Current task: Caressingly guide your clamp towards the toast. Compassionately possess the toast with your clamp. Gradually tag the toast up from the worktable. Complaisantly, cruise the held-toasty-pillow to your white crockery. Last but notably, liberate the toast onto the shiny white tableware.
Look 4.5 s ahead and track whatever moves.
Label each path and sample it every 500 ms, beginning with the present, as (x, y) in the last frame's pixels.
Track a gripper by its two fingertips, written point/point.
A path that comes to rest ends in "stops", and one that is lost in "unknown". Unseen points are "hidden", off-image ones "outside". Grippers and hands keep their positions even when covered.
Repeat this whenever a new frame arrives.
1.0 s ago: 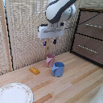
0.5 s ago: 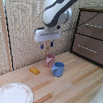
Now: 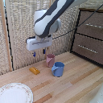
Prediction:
golden toy bread: (35, 71) (35, 71) (35, 71) (35, 70) (34, 69) (32, 63) (26, 62) (20, 70) (17, 85) (13, 96)
gripper: (44, 53)/(35, 55) (38, 59)/(30, 62) (37, 66)/(29, 69) (37, 70)/(30, 73) (36, 67)/(31, 69) (34, 61)/(29, 62) (28, 60)/(22, 61) (20, 66)/(12, 68) (19, 82)/(10, 85) (14, 100)/outside

